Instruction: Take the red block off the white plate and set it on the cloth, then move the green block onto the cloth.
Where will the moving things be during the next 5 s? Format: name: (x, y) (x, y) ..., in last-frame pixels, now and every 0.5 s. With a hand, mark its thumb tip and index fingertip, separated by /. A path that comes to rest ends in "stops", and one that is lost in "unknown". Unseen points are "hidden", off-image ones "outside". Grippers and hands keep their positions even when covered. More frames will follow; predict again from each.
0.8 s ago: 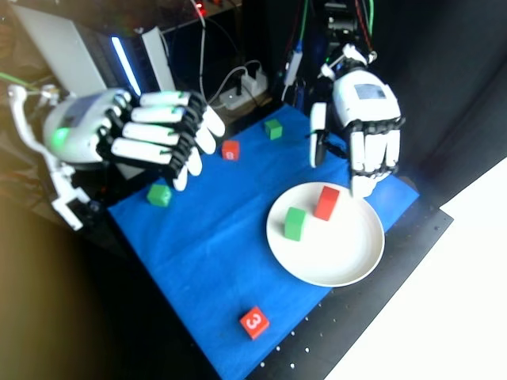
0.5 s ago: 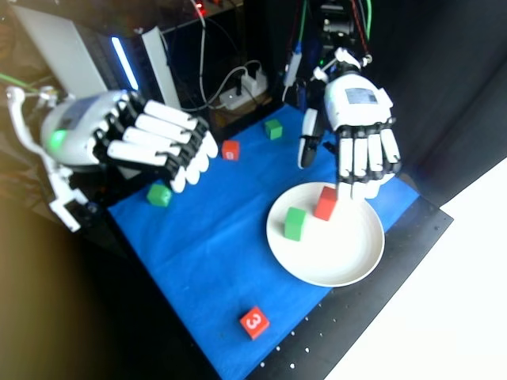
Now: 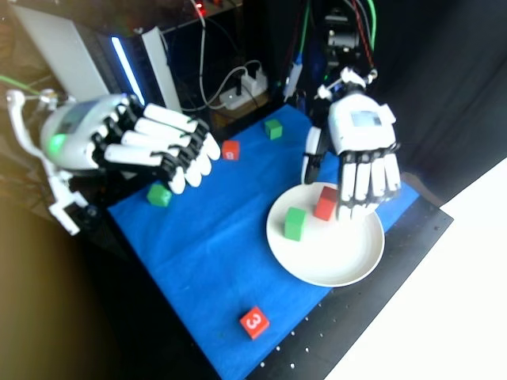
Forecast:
red rectangular block: (326, 203) (327, 202) (329, 197) (326, 175) (308, 147) (288, 137) (288, 151) (288, 157) stops
left hand: (174, 141)/(216, 157) (173, 142)/(214, 159) (172, 144)/(212, 161) (171, 145)/(211, 162) (170, 147)/(208, 165) (168, 148)/(204, 166) (168, 148)/(204, 167) (192, 155)/(229, 173) (235, 170)/(273, 184) (286, 194)/(316, 195) (297, 196)/(329, 204)
right hand: (306, 183)/(343, 219) (312, 189)/(336, 216) (318, 188)/(334, 209) (316, 168)/(327, 184) (299, 141)/(305, 150) (280, 129)/(284, 138) (259, 126)/(279, 152) (269, 120)/(299, 150) (298, 113)/(331, 138) (309, 113)/(343, 134) (310, 111)/(342, 133)

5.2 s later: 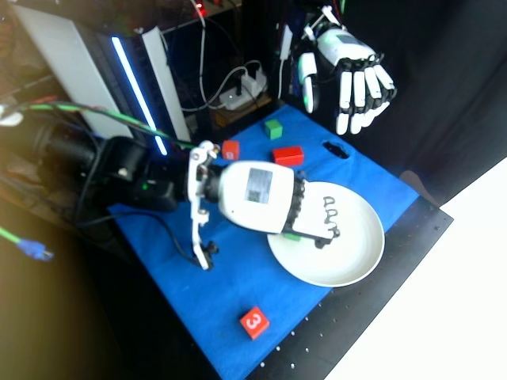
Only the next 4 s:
green rectangular block: (295, 224) hidden hidden hidden hidden (219, 189) (201, 191) hidden (232, 191)
left hand: (299, 196)/(331, 207) (303, 192)/(322, 220) (298, 197)/(317, 218) (287, 197)/(309, 212) (247, 178)/(272, 188) (208, 173)/(233, 180) (194, 174)/(215, 185) (196, 173)/(219, 186) (198, 169)/(231, 177)
right hand: (310, 110)/(341, 133) (307, 109)/(335, 131) (308, 110)/(336, 131) (314, 113)/(333, 128) (324, 108)/(331, 108) (322, 106)/(334, 109) (326, 103)/(334, 102) (327, 103)/(334, 101) (326, 102)/(337, 109)

